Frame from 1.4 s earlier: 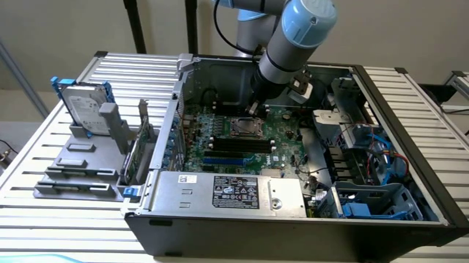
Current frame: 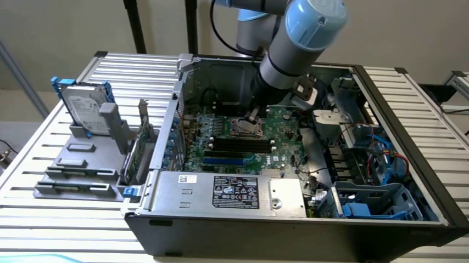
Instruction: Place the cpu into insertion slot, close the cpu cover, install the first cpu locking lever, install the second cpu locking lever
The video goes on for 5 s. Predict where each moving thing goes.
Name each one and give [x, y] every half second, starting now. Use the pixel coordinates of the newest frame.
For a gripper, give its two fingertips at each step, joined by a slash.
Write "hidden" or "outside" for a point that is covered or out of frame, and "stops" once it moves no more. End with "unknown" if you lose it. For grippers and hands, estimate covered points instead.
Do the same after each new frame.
metal CPU locking lever: [255, 124] [254, 125] [251, 125] [249, 126] [248, 128] [247, 129] [247, 130] [246, 131] stops
gripper: [249, 120]/[249, 120] [247, 120]/[247, 120] [244, 120]/[244, 120] [240, 121]/[240, 120] [239, 122]/[239, 122] [238, 124]/[238, 124] [235, 125]/[235, 125] [235, 127]/[235, 126] [234, 128]/[234, 127] [233, 130]/[233, 129] [231, 131]/[231, 131]

